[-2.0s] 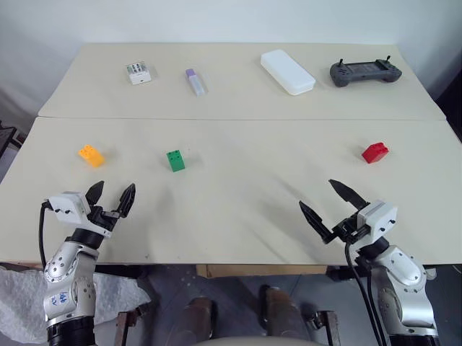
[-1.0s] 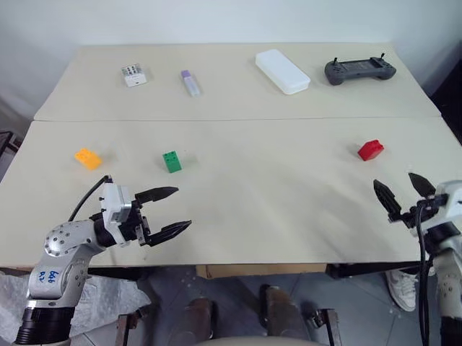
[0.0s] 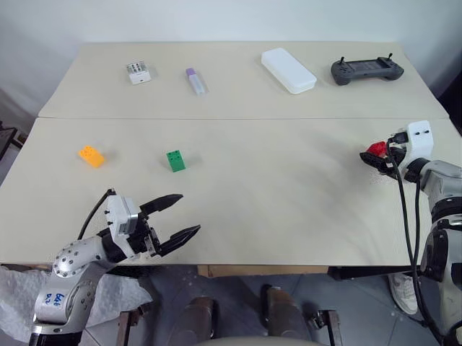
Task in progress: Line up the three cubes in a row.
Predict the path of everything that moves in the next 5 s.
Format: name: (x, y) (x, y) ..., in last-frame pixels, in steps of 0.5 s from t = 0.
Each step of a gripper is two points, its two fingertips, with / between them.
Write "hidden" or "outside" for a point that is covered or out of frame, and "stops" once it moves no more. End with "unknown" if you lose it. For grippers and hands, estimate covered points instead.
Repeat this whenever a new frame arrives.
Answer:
red toy brick: (377, 151) (307, 159) (274, 176) (278, 181) (281, 182) (287, 182) stops
green toy brick: (175, 161) (168, 163) (171, 162) (169, 162) (173, 162) (180, 160) (180, 160) (187, 156) (196, 155) (224, 172) (242, 181)
yellow toy brick: (92, 156) (82, 160) (86, 159) (84, 160) (89, 158) (98, 154) stops
left gripper: (183, 195)/(201, 226) (180, 195)/(193, 227) (175, 196)/(190, 226) (154, 198)/(172, 225) (87, 209)/(120, 219) (109, 202)/(141, 207) (159, 170)/(189, 170) (179, 159)/(209, 159) (188, 156)/(202, 155) (219, 167)/(226, 178) (237, 173)/(241, 188)
right gripper: (359, 154)/(378, 146) (297, 166)/(308, 150) (271, 185)/(272, 166) (276, 190)/(276, 166) (295, 182)/(300, 150) (309, 190)/(319, 160) (307, 189)/(316, 158) (305, 194)/(314, 164) (304, 197)/(313, 169) (320, 213)/(330, 184) (328, 222)/(339, 192)

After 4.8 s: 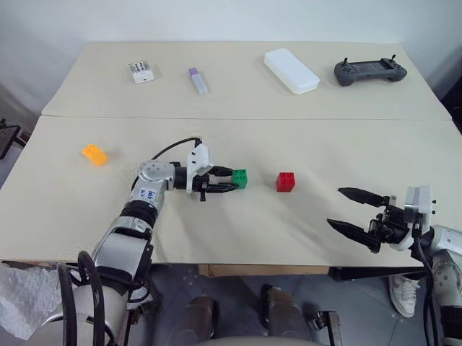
green toy brick: (240, 179) (245, 183) (250, 184) stops
yellow toy brick: (95, 154) (99, 152) (101, 151) (95, 154) (97, 153) (97, 153) (94, 154) (94, 154) (100, 153) (110, 143) (190, 173)
left gripper: (235, 172)/(239, 186) (240, 176)/(244, 190) (247, 174)/(251, 191) (225, 167)/(231, 191) (119, 194)/(144, 206) (53, 189)/(90, 189) (66, 170)/(100, 166) (82, 154)/(110, 149) (94, 150)/(116, 146) (100, 149)/(117, 145) (183, 169)/(190, 178)
right gripper: (326, 219)/(337, 190) (329, 226)/(341, 196) (332, 232)/(345, 201) (322, 220)/(334, 190) (295, 203)/(304, 170) (284, 199)/(292, 165) (287, 205)/(296, 172) (287, 205)/(297, 172) (287, 203)/(296, 171) (289, 205)/(299, 174) (312, 215)/(325, 185)

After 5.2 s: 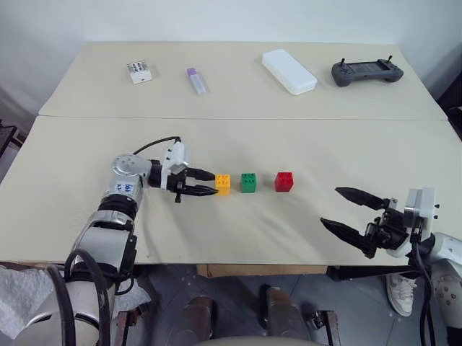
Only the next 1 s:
right gripper: (320, 218)/(335, 189) (327, 226)/(344, 195) (323, 223)/(339, 192)

